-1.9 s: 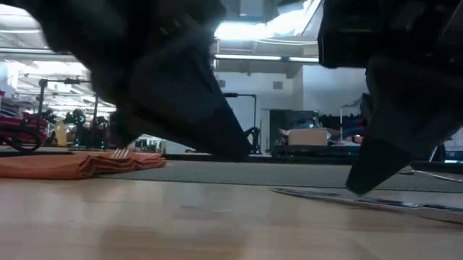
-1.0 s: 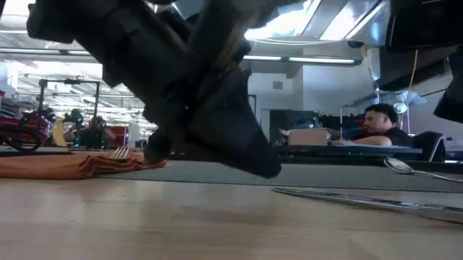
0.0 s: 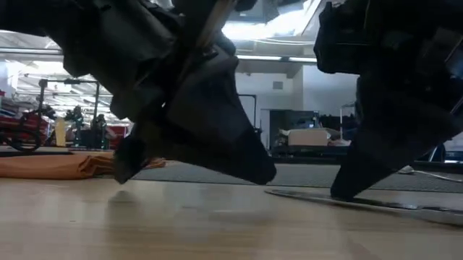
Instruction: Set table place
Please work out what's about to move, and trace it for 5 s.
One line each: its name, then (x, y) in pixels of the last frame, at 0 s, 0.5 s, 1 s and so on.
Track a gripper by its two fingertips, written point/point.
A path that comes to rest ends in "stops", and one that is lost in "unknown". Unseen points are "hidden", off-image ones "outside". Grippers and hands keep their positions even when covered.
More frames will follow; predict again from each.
silver table knife: (388, 205) (385, 206) (381, 206) (379, 205) (377, 204) stops
left gripper: (263, 182)/(271, 178) (265, 174)/(273, 170) (265, 168)/(273, 164) (257, 173)/(264, 168) (249, 177)/(257, 171) (246, 175)/(254, 169) (242, 174)/(251, 167) (242, 179)/(252, 172) (247, 189)/(256, 184) (251, 186)/(260, 181) (247, 182)/(256, 176)
right gripper: (338, 196)/(345, 196) (329, 192)/(335, 193) (320, 190)/(326, 191) (309, 193)/(315, 195) (302, 187)/(312, 189) (309, 146)/(338, 149) (316, 104)/(364, 109) (326, 107)/(367, 112) (333, 169)/(339, 170) (307, 193)/(313, 194) (292, 176)/(298, 178)

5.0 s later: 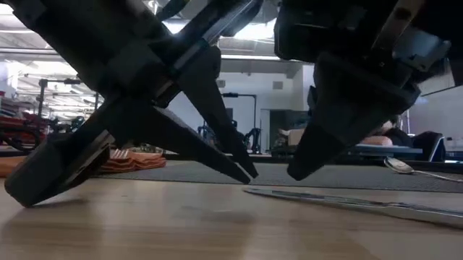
silver table knife: (374, 207) (374, 207) (373, 207) (372, 207) (371, 207) (371, 208) (368, 209) (365, 210) (365, 210) (359, 213) (347, 217)
left gripper: (247, 182)/(256, 176) (248, 179)/(257, 174) (246, 165)/(253, 160) (238, 135)/(242, 129) (239, 158)/(252, 140) (237, 176)/(259, 146) (233, 186)/(259, 158) (228, 195)/(256, 169) (227, 196)/(256, 171) (227, 200)/(257, 174) (232, 200)/(261, 173)
right gripper: (292, 176)/(298, 178) (286, 176)/(292, 178) (284, 181)/(290, 182) (287, 191)/(294, 192) (284, 192)/(291, 194) (282, 193)/(290, 194) (279, 194)/(286, 195) (275, 195)/(283, 196) (274, 195)/(282, 197) (268, 196)/(276, 197) (266, 196)/(274, 197)

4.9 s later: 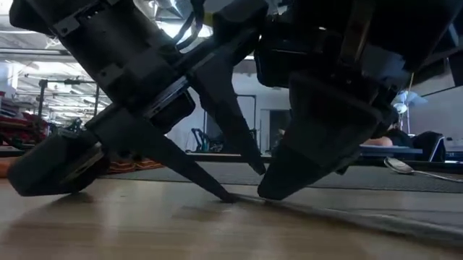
silver table knife: (347, 217) (344, 218) (340, 220) (335, 222) (331, 226) (327, 229) (329, 229) (332, 227) (338, 224) (385, 210) (387, 197)
left gripper: (231, 201)/(262, 173) (236, 196)/(259, 175) (241, 191)/(256, 177) (243, 190)/(255, 180) (244, 191)/(254, 183) (240, 196)/(254, 184) (237, 197)/(250, 184) (236, 197)/(247, 183) (247, 190)/(258, 181) (294, 166)/(299, 159) (333, 148)/(337, 142)
right gripper: (265, 196)/(273, 198) (269, 193)/(277, 195) (273, 190)/(281, 192) (282, 194)/(289, 196) (290, 202)/(297, 203) (286, 204)/(294, 205) (282, 202)/(290, 203) (279, 199)/(287, 200) (295, 190)/(303, 191) (346, 136)/(351, 136) outside

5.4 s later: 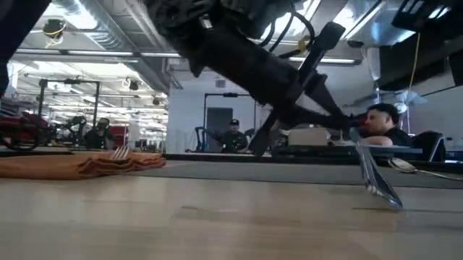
silver table knife: (370, 174) (371, 148) (365, 168) (364, 174) stops
left gripper: (347, 127)/(349, 123) (347, 98)/(349, 95) (341, 96)/(343, 93) (298, 105)/(302, 104) (268, 94)/(272, 93) (243, 78)/(247, 76) (218, 61)/(222, 59) (188, 88)/(192, 86) (190, 106)/(194, 104) (200, 125)/(204, 122) (201, 143)/(205, 141)
right gripper: outside outside outside outside outside outside outside (354, 9)/(360, 9) (320, 75)/(324, 75) (317, 122)/(322, 122) (321, 140)/(326, 140)

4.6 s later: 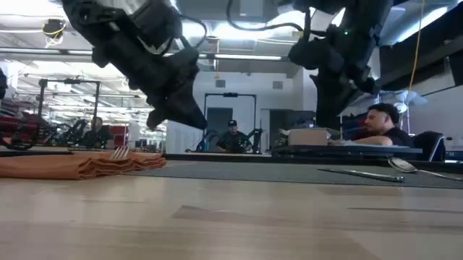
silver table knife: (364, 174) (364, 174) (364, 174) (367, 175) (367, 175) (367, 175) (369, 175) (373, 175) stops
left gripper: (202, 129)/(206, 126) (201, 147)/(205, 144) (197, 161)/(201, 158) (195, 167)/(200, 165) stops
right gripper: (319, 130)/(324, 130) (321, 142)/(327, 142) (335, 161)/(339, 162) (350, 168)/(355, 168) (335, 157)/(340, 157) (341, 164)/(346, 164) (356, 170)/(361, 170) (362, 172)/(367, 172) (363, 170)/(368, 170) (357, 165)/(362, 165) (376, 172)/(381, 172)

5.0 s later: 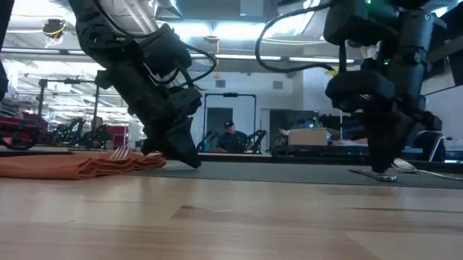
right gripper: (376, 172)/(381, 172) (356, 165)/(361, 165) (342, 165)/(347, 165) (347, 166)/(352, 166) (355, 168)/(360, 168) (359, 168)/(364, 168) (357, 166)/(362, 166) (354, 164)/(359, 164) (371, 166)/(376, 166) (360, 158)/(365, 158) (355, 166)/(360, 166)

